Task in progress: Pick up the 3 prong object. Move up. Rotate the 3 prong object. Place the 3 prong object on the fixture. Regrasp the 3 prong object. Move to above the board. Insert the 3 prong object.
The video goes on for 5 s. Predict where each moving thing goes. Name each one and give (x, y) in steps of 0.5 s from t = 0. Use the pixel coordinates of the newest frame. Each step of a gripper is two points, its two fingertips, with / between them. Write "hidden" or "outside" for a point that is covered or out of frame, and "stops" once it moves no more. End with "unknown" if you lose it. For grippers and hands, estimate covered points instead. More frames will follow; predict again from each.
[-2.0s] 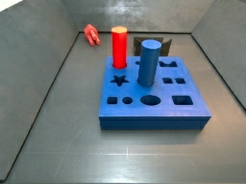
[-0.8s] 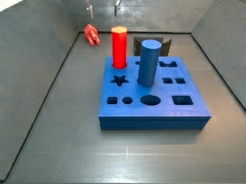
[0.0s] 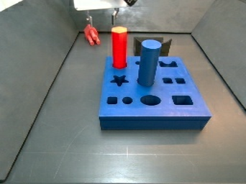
red three-prong object: (91, 34) (91, 34) (91, 34) (93, 34) (95, 32) (93, 32) (93, 28) (96, 24) (98, 27) (100, 30) (98, 30)
gripper: (112, 26)/(94, 28) (107, 30)/(89, 32) (102, 33)/(84, 35) (98, 37)/(88, 39) (99, 35)/(91, 36) (98, 37)/(90, 38) (98, 31)/(89, 32) (101, 28)/(92, 29) (106, 35)/(97, 36) stops

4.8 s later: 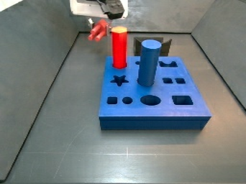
red three-prong object: (99, 30) (98, 30) (97, 30) (96, 30) (96, 29) (98, 29) (99, 29) (100, 29) (101, 30) (100, 32) (101, 40)
gripper: (106, 36)/(97, 34) (105, 36)/(98, 34) (104, 37)/(99, 33) (102, 37)/(101, 33) (101, 37)/(102, 33) (99, 37)/(104, 33) (98, 36)/(105, 34) (97, 36)/(106, 34) (97, 35)/(106, 35) (96, 36)/(106, 36) (97, 46)/(106, 46)

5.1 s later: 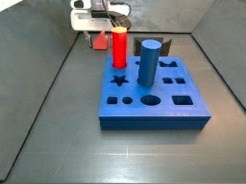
gripper: (94, 46)/(110, 46) (92, 39)/(112, 38) (90, 26)/(112, 25) (89, 24)/(111, 22) (91, 26)/(109, 21) (93, 27)/(107, 21) (97, 28)/(103, 20) (101, 28)/(100, 20) (105, 27)/(96, 20) (108, 27)/(93, 21) (110, 25)/(91, 22)

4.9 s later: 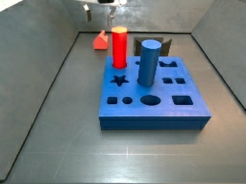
red three-prong object: (101, 41) (101, 41) (101, 41) (101, 41) (101, 41) (100, 37) (100, 25) (99, 11) (99, 4) (102, 0) (112, 0)
gripper: (110, 26)/(91, 22) (111, 24)/(90, 23) (111, 27)/(89, 27) (111, 38)/(91, 38) (111, 47)/(92, 46) (107, 42)/(98, 42) (106, 32)/(97, 32) (106, 18)/(96, 18) (104, 2)/(94, 2) outside outside

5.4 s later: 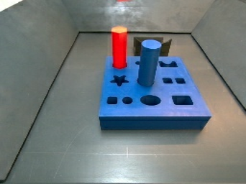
red three-prong object: (123, 0) (137, 1) (149, 1) (154, 2) (154, 13) (154, 30) (153, 38) stops
gripper: outside/(123, 0) (145, 3)/(133, 5) (156, 4)/(144, 6) (163, 5)/(151, 6) (161, 17)/(149, 17) (159, 38)/(148, 38) (158, 44)/(148, 43) (167, 39)/(143, 38) (171, 20)/(146, 19) (176, 6)/(148, 3) (176, 2)/outside

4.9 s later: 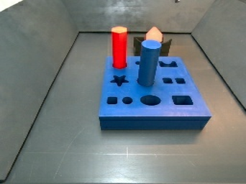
gripper: (177, 2)/outside (175, 2)/outside (174, 1)/outside outside outside outside (166, 13)/(141, 12) (163, 29)/(140, 29) (162, 38)/(140, 38) (158, 38)/(145, 38) (159, 30)/(147, 31)

